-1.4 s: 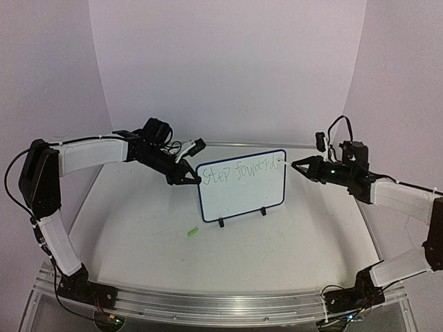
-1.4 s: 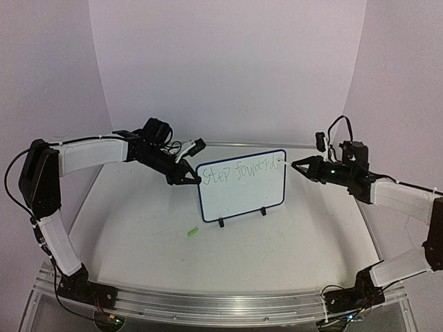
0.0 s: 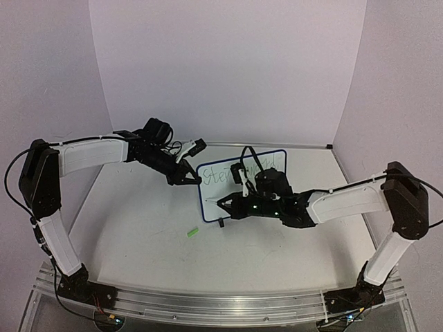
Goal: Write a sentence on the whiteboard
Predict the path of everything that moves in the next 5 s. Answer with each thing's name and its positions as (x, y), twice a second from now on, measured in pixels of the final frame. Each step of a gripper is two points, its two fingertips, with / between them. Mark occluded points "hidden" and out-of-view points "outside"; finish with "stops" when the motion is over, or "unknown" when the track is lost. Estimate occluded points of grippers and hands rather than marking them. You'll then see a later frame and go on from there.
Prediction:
white marker pen: (218, 203) (218, 205) (217, 206) (218, 207) (220, 205) (221, 204) (221, 207) (224, 199) stops
right gripper: (217, 204)/(218, 201) (217, 206)/(218, 203) (217, 208)/(217, 205) (217, 209)/(218, 205) (219, 207)/(220, 203) (220, 206)/(221, 202) (220, 209)/(221, 206) (223, 201)/(224, 197) stops

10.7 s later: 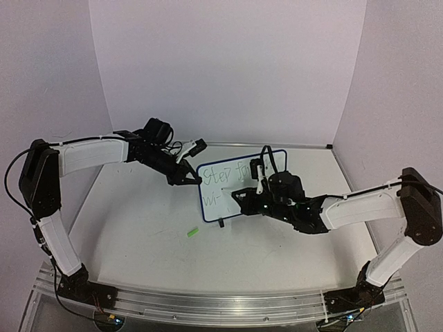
white marker pen: (233, 193) (230, 194) (228, 196) (229, 202) (232, 204) (233, 201) (233, 197) (231, 194) (233, 199) stops
right gripper: (231, 195)/(233, 192) (229, 196)/(230, 192) (227, 198)/(228, 194) (228, 204)/(229, 201) (230, 206)/(232, 203) (232, 203)/(233, 200) (231, 199)/(233, 196) (231, 196)/(231, 193) (231, 201)/(233, 198) stops

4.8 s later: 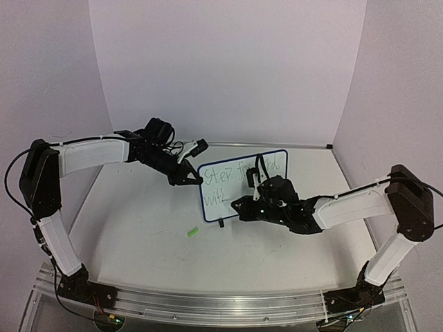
white marker pen: (233, 203) (234, 198) (236, 198) (238, 198) (240, 197) (247, 196) (252, 193) (251, 190) (250, 197) (250, 199) (251, 195)
right gripper: (231, 205)/(232, 202) (233, 200)/(234, 197) (234, 200)/(236, 196) (237, 199)/(238, 196) (239, 199)/(241, 195) (246, 197)/(247, 194) (251, 195)/(252, 191) (250, 192)/(251, 188) (249, 199)/(250, 195) (250, 201)/(250, 197) (251, 196)/(251, 193)

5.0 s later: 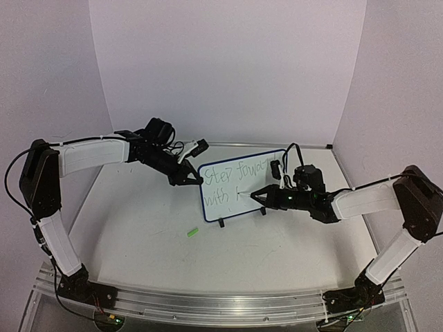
white marker pen: (251, 195) (255, 193) (254, 196) (255, 199) (259, 194) (260, 192) (258, 194) (258, 194) (259, 192) (260, 191) (264, 185)
right gripper: (251, 196)/(251, 193) (254, 195)/(255, 191) (253, 198)/(254, 194) (254, 201)/(255, 198) (258, 196)/(259, 192) (259, 194)/(260, 191) (258, 196)/(258, 192) (257, 196)/(258, 193) (258, 194)/(259, 191) (259, 192)/(260, 188) (263, 187)/(264, 183)

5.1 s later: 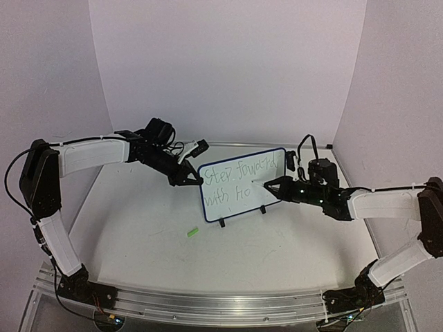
white marker pen: (264, 185) (264, 189) (263, 191) (264, 202) (265, 194) (264, 190) (264, 190) (265, 190) (265, 193) (268, 191) (270, 190)
right gripper: (264, 186)/(264, 183) (263, 190)/(264, 187) (262, 193)/(264, 189) (263, 204)/(264, 200) (264, 195)/(265, 192) (263, 191)/(264, 187) (263, 191)/(264, 188) (264, 192)/(265, 188) (264, 194)/(265, 191) (267, 192)/(268, 189) (269, 191)/(270, 187)

